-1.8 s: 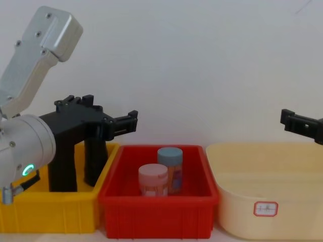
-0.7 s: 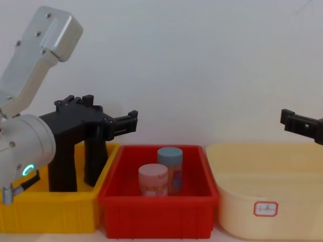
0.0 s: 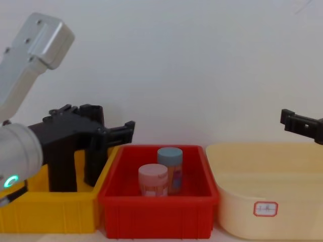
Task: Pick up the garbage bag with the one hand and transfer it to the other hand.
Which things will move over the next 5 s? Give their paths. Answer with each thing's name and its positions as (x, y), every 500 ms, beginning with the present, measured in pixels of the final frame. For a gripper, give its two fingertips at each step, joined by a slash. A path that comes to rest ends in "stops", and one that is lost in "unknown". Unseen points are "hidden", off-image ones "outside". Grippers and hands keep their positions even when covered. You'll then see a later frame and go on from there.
black garbage bag roll: (61, 159) (61, 159) (61, 159) (61, 159) (61, 159) (61, 159) (61, 159) (61, 159) (62, 159) (71, 152) (93, 125)
robot's left gripper: (90, 109)/(131, 127) (59, 127)/(98, 145) (45, 130)/(82, 142) (32, 127)/(69, 135) (23, 120)/(60, 127) (26, 119)/(63, 126) (38, 126)/(73, 133) (51, 128)/(84, 136) (62, 130)/(81, 135) (69, 128)/(84, 132) (94, 98)/(108, 102)

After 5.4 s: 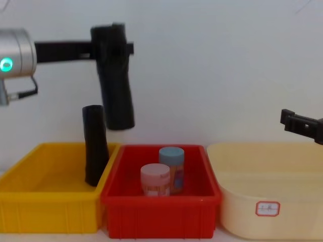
black garbage bag roll: (115, 77) (146, 52) (179, 49) (198, 54) (210, 57) (214, 57) (218, 57) (225, 57) (229, 58) stops
robot's left gripper: (116, 47)/(130, 49) outside (184, 11)/(198, 10) (204, 17)/(218, 16) (218, 17)/(232, 16) (219, 17)/(233, 16) (225, 16)/(239, 15) (232, 17)/(246, 15) (236, 16)/(251, 14) (237, 17)/(252, 14) (236, 17)/(254, 14)
robot's right gripper: (282, 113)/outside (279, 114)/outside (260, 110)/(301, 98) (229, 98)/(266, 82) (212, 97)/(248, 79) (214, 99)/(250, 83) (206, 92)/(242, 77) (201, 85)/(236, 71) (194, 85)/(229, 73) (195, 83)/(222, 74) (200, 82)/(217, 76)

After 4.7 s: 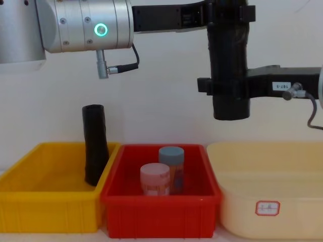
black garbage bag roll: (229, 58) (230, 59) (247, 61) (265, 64) (279, 74) (261, 163) (256, 184) stops
robot's left gripper: (237, 17)/(252, 14) (233, 18)/(258, 13) (222, 20)/(255, 14) (188, 27)/(219, 23) (142, 34)/(174, 31) (119, 37)/(151, 36) (114, 41)/(145, 40) (99, 68)/(132, 68) (90, 82)/(125, 83) (87, 86)/(122, 88) (87, 88)/(121, 89)
robot's right gripper: (198, 82)/(218, 75) (202, 81)/(218, 76) (212, 79)/(229, 74) (237, 86)/(253, 80) (255, 101)/(271, 94) (258, 111)/(283, 100) (257, 115)/(289, 100) (258, 116)/(290, 100) (255, 117)/(286, 101) (228, 127)/(255, 108) (194, 143)/(217, 122)

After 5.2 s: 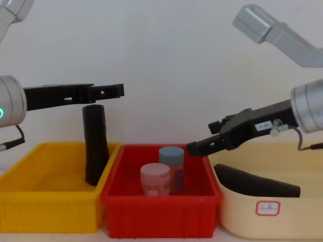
robot's right gripper: (186, 149)/(208, 127) (172, 161)/(192, 141) (161, 169)/(180, 149) (155, 176)/(174, 156) (154, 178)/(173, 158) (157, 178)/(176, 158) (155, 182)/(174, 161) (146, 185)/(164, 164) (139, 187)/(157, 165) (138, 185)/(151, 170) (139, 182)/(151, 168)

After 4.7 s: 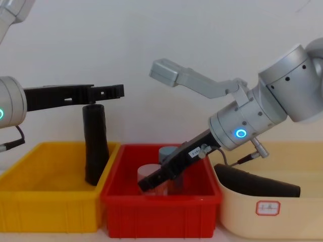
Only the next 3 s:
pink toothpick jar: (153, 188) (160, 177) (192, 138) (236, 94) (287, 86) (302, 132) (317, 178)
robot's right gripper: (138, 185)/(150, 171) (145, 172)/(158, 159) (177, 130)/(192, 119) (223, 84)/(241, 75) (272, 74)/(293, 64) (288, 77)/(320, 60) (289, 71)/outside

